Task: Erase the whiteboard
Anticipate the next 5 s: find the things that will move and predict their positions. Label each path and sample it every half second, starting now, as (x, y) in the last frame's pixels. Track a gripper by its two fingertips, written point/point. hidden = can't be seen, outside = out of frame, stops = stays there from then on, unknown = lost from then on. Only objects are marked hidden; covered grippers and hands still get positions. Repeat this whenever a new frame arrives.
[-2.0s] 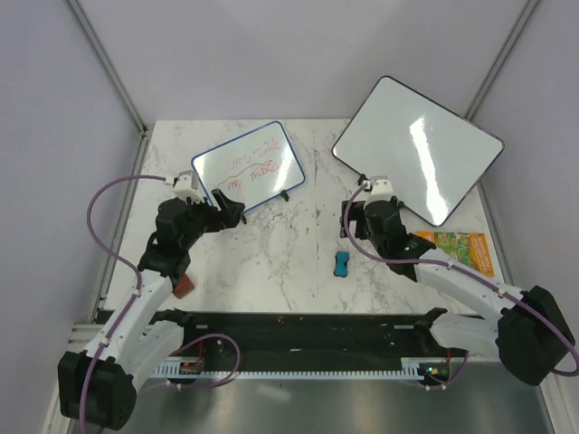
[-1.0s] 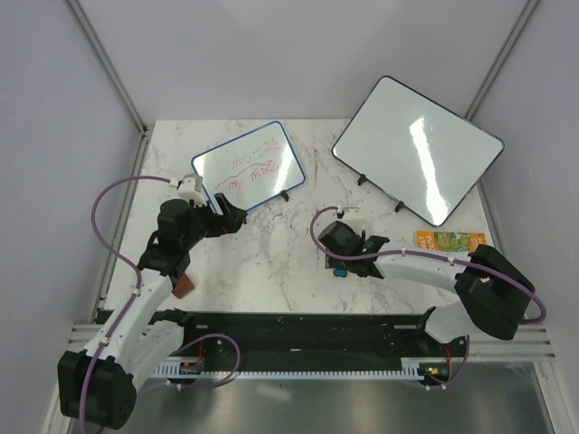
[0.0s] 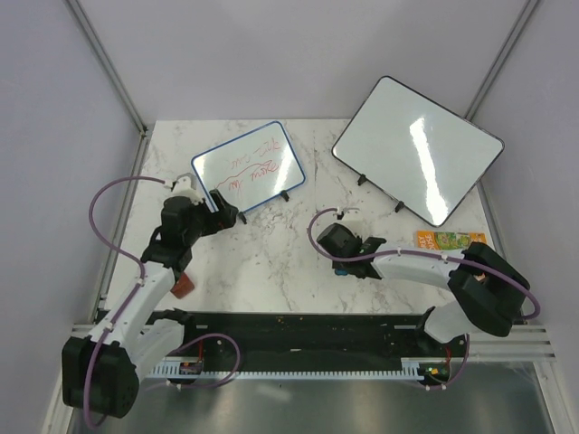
blue bone-shaped eraser: (341, 264) hidden (276, 166) (258, 145) (260, 156) (267, 160) (279, 156) (268, 158) (241, 170) (240, 167) (274, 153)
robot's left gripper: (209, 216)/(235, 209) (201, 194)/(225, 184) (194, 187)/(216, 174) (196, 183)/(217, 171) (197, 174)/(213, 167) (212, 173)/(215, 172) stops
robot's right gripper: (338, 257)/(346, 257) (316, 200)/(324, 199) (274, 165)/(281, 163) (255, 143)/(261, 141) (258, 156)/(265, 154) (266, 160)/(273, 158) (277, 154)/(284, 152) (268, 156)/(274, 154) (230, 175)/(236, 171) (229, 173)/(235, 170) (280, 149)/(286, 149)

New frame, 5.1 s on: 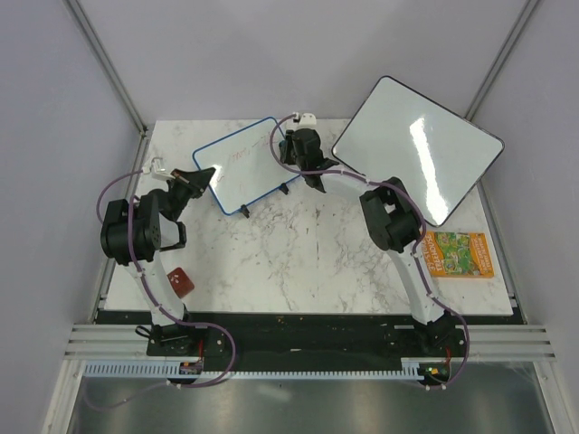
blue bone-shaped eraser: (283, 150) (277, 158) (243, 177) (227, 187) hidden hidden (227, 190) (240, 183) (243, 174) (228, 164) (219, 160)
robot's right gripper: (282, 149)/(289, 149) (274, 159)/(281, 158) (240, 178)/(246, 176) (225, 186)/(232, 184) (220, 184)/(227, 182) (214, 188)/(220, 185) (227, 187)/(234, 185) (244, 178)/(251, 177) (245, 171)/(251, 169) (225, 162)/(231, 159) (214, 160)/(220, 157)

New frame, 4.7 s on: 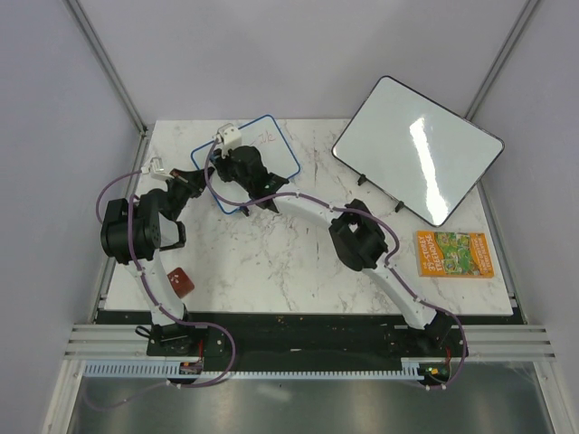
blue bone-shaped eraser: (217, 163) (221, 157) (249, 143) (275, 134) (277, 133) (255, 140) (252, 145) (268, 150) (275, 148) (270, 137) (269, 130)
robot's right gripper: (214, 163)/(220, 160) (221, 155)/(227, 152) (257, 137)/(263, 135) (274, 132)/(280, 132) (275, 133)/(281, 133) (253, 140)/(259, 139) (237, 148)/(243, 146) (279, 148)/(285, 148) (271, 150)/(278, 149) (268, 137)/(274, 137) (269, 124)/(275, 124)

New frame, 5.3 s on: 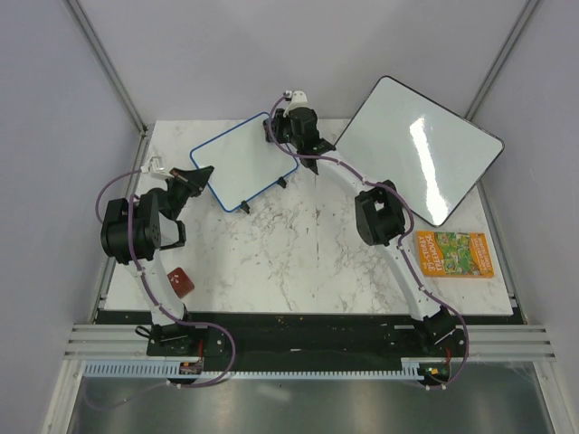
blue bone-shaped eraser: (269, 129) (266, 132) (266, 133) (270, 139) (274, 145) (273, 142) (272, 125) (268, 104) (269, 120) (271, 128) (267, 137)
robot's right gripper: (267, 127)/(272, 127) (263, 130)/(269, 129) (263, 131)/(269, 130) (269, 137)/(275, 137) (272, 144)/(278, 143) (271, 141)/(277, 140) (270, 125)/(276, 125) (263, 104)/(269, 103) (264, 116)/(270, 116) (268, 126)/(273, 126) (265, 134)/(271, 133)

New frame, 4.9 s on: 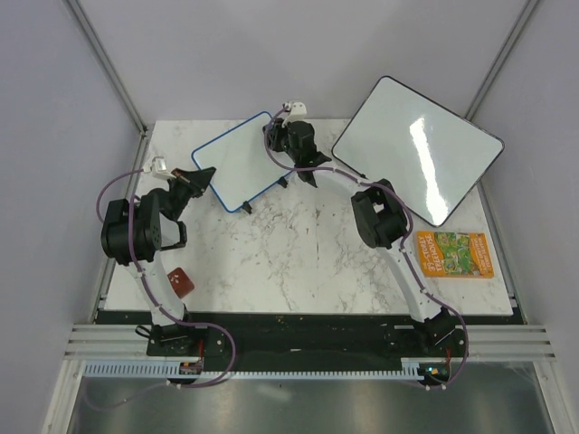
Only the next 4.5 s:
blue bone-shaped eraser: (269, 136) (251, 151) (237, 180) (246, 189) (272, 189) (278, 225) (280, 236) stops
robot's left gripper: (214, 169)/(215, 169) (214, 169)/(214, 169) (214, 170)/(215, 170) (215, 170)/(216, 170) (216, 170)/(216, 170) (216, 173)/(216, 173) (217, 185)/(217, 185) (222, 201)/(225, 199) (219, 209)/(226, 206) (215, 210)/(222, 208)
robot's right gripper: (266, 134)/(272, 133) (250, 150)/(256, 149) (233, 183)/(239, 182) (242, 186)/(249, 185) (272, 184)/(278, 184) (276, 228)/(282, 227) (268, 232)/(291, 227) (292, 205)/(317, 204) (286, 200)/(311, 199) (285, 197)/(309, 196)

